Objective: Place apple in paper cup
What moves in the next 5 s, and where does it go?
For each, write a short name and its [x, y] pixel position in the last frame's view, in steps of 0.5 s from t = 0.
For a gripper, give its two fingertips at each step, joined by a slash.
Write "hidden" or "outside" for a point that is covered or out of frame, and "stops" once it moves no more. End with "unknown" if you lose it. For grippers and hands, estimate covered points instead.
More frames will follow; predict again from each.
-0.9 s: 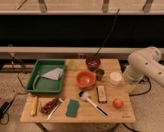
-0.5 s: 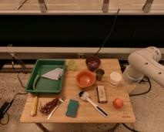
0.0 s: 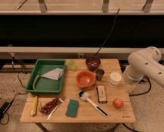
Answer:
red-orange apple: [118, 103] [118, 103] [118, 103] [118, 103] [118, 103] [118, 103] [118, 103] [118, 103] [118, 103] [118, 103] [120, 100]
robot's right gripper: [126, 94]/[122, 78] [126, 94]/[122, 78] [126, 94]/[122, 78] [126, 95]/[122, 80] [127, 107]/[123, 92] [126, 107]/[123, 92] [124, 109]/[121, 94] [122, 110]/[118, 96] [120, 111]/[116, 97] [119, 111]/[115, 97] [118, 107]/[116, 101]

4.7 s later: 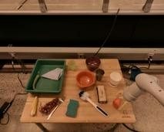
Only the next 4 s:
red-orange apple: [118, 103] [121, 97] [124, 91] [125, 85] [124, 79] [122, 73] [119, 73] [118, 74] [117, 74]
robot's right gripper: [118, 110]/[115, 98] [118, 105]/[117, 102] [122, 95]/[122, 94] [127, 86]/[127, 85] [128, 80]/[128, 79] [121, 74]/[121, 73] [118, 75]/[118, 73] [118, 80]/[116, 70] [118, 83]/[115, 68]

